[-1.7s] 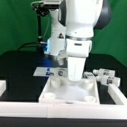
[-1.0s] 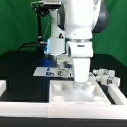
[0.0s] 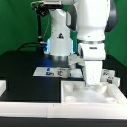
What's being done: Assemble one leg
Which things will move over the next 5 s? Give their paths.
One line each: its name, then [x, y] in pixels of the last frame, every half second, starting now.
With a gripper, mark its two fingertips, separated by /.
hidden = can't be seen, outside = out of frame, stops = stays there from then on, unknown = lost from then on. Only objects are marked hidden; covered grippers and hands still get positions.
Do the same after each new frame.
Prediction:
gripper: [88, 86]/[87, 86] [88, 86]/[87, 85] [86, 87]/[85, 81] [94, 77]/[100, 72] [93, 77]/[105, 73] [90, 72]/[108, 71] [85, 71]/[102, 70] [85, 70]/[102, 71] [84, 74]/[101, 74] [84, 76]/[101, 76] [82, 79]/[98, 79]

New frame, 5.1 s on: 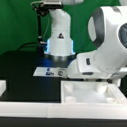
white table leg with tags: [89, 77] [89, 76] [96, 70] [102, 69] [110, 67] [114, 74] [111, 82] [116, 83] [115, 85] [115, 86] [114, 87]
gripper: [82, 79]/[98, 79] [86, 79]/[94, 79] [95, 70]/[103, 70] [99, 65]/[107, 65] [110, 59]/[119, 58] [110, 62]/[120, 62] [105, 69]/[114, 69] [110, 70]/[119, 70] [110, 72]/[119, 72] [109, 74]/[118, 74] [109, 75]/[118, 75]

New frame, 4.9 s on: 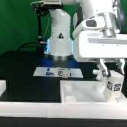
gripper: [109, 75]/[118, 75] [105, 77]/[122, 76] [108, 78]/outside [105, 85]/[125, 80] [110, 83]/[120, 82] [108, 82]/[120, 82] [110, 81]/[119, 84] [111, 81]/[119, 85] [102, 82]/[126, 84] [101, 84]/[126, 82] [109, 84]/[125, 83]

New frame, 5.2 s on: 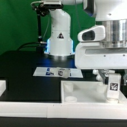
gripper: [109, 84]/[120, 84] [110, 83]/[119, 86] [110, 84]/[116, 87] [108, 82]/outside [101, 85]/[125, 83] [107, 84]/[126, 83] [109, 84]/[120, 85] [109, 84]/[116, 86] [107, 82]/[125, 84] [104, 83]/outside [103, 85]/[122, 82]

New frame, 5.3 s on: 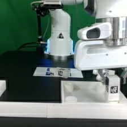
gripper: [108, 84]/[119, 83] [106, 83]/[117, 84] [110, 81]/[116, 84] [103, 81]/[124, 85] [102, 84]/[126, 84] [107, 85]/[121, 85] [109, 84]/[120, 85] [111, 83]/[118, 86] [107, 82]/[122, 87] [103, 83]/outside [100, 84]/[125, 86]

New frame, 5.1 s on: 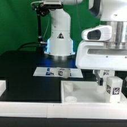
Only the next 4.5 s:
white square tabletop: [89, 94] [88, 94] [89, 92] [89, 93] [88, 94] [88, 94] [89, 94] [88, 94] [87, 93] [86, 93]
white table leg with tags: [114, 91] [113, 91] [115, 89] [114, 90] [113, 91] [114, 91] [114, 91] [113, 91] [110, 90] [108, 90]
gripper: [103, 85]/[122, 85] [108, 84]/[118, 86] [113, 82]/[119, 85] [116, 83]/[117, 87] [112, 81]/[124, 88] [107, 82]/outside [102, 83]/outside [106, 83]/[118, 86] [100, 82]/[111, 85] [98, 80]/[116, 85]

